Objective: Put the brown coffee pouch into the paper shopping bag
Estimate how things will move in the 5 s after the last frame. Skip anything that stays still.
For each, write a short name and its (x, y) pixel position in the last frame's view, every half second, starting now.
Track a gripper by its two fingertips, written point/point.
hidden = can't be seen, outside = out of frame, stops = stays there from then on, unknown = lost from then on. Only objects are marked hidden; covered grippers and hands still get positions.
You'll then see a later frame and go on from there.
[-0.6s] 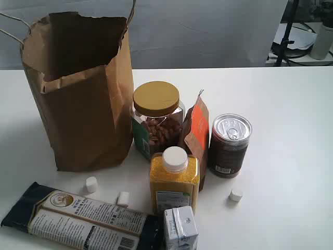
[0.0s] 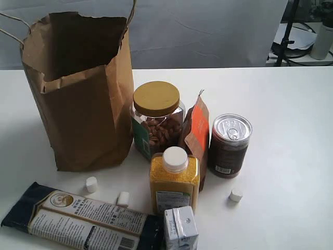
brown coffee pouch with orange label: (195, 142) (195, 142) (195, 142) (195, 142) (195, 142) (196, 133) (195, 77) (171, 12) (123, 9) (75, 6) hidden
robot's right gripper: outside outside (244, 111)/(244, 111) (182, 88)/(213, 95) (179, 118)/(204, 125) (190, 125)/(191, 125) (204, 58)/(204, 58) outside outside outside outside

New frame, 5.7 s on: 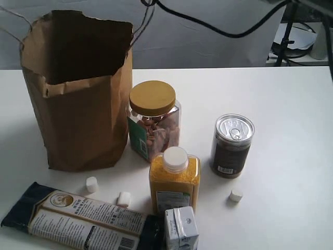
robot's right gripper: outside outside outside (273, 62)/(273, 62) outside outside outside outside outside stops

